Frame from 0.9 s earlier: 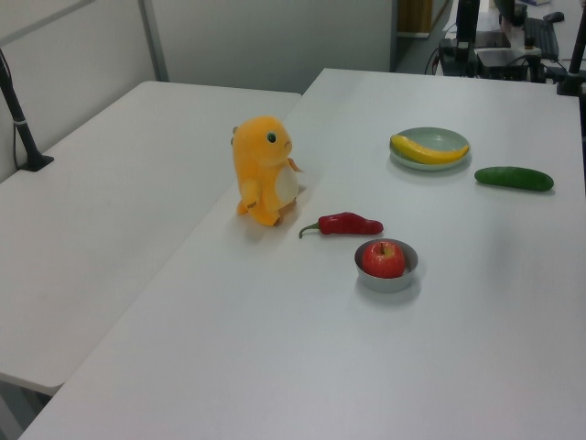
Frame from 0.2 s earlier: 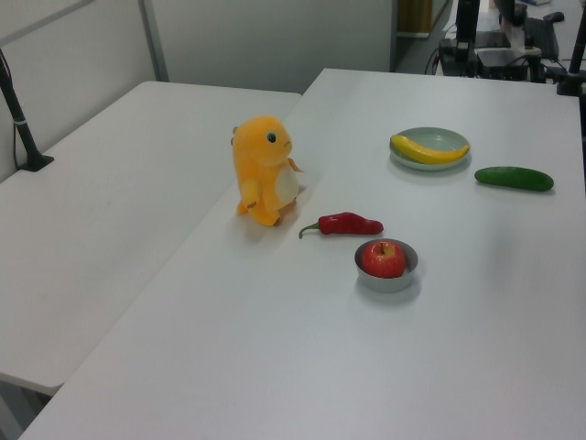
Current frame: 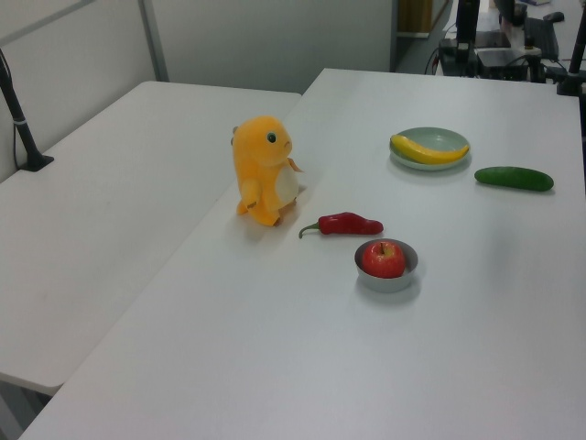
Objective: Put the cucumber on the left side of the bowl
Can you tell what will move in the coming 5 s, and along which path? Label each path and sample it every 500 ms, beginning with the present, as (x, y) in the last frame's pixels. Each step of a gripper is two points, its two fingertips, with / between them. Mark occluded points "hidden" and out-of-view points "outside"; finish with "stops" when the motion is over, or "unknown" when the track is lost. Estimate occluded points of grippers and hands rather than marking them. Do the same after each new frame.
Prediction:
green cucumber: (514, 179) (514, 179) (514, 179) (514, 179) (514, 179) (514, 179) (514, 179) (515, 179) (508, 175) (461, 146) (415, 145)
gripper: (464, 50)/(462, 64) (479, 62)/(479, 76) (494, 77)/(491, 90) (511, 109)/(506, 122) (515, 151)/(512, 168) (521, 157)/(518, 177) (519, 163)/(517, 183) (519, 172)/(518, 183) (518, 172)/(517, 182) (478, 148)/(477, 158) (415, 128)/(413, 137)

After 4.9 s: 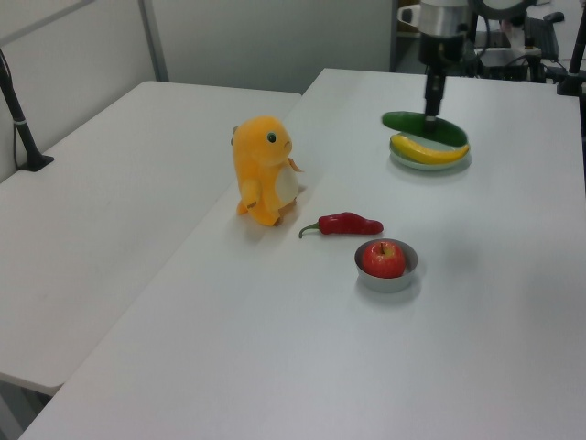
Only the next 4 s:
green cucumber: (425, 128) (391, 186) (361, 246) (354, 277) (352, 296) (353, 303) stops
gripper: (429, 124)/(428, 133) (390, 166)/(389, 176) (368, 237)/(365, 248) (356, 278)/(354, 290) (358, 289)/(356, 302) (359, 289)/(357, 306) (360, 285)/(357, 307) (356, 275)/(352, 301) (362, 198)/(355, 221)

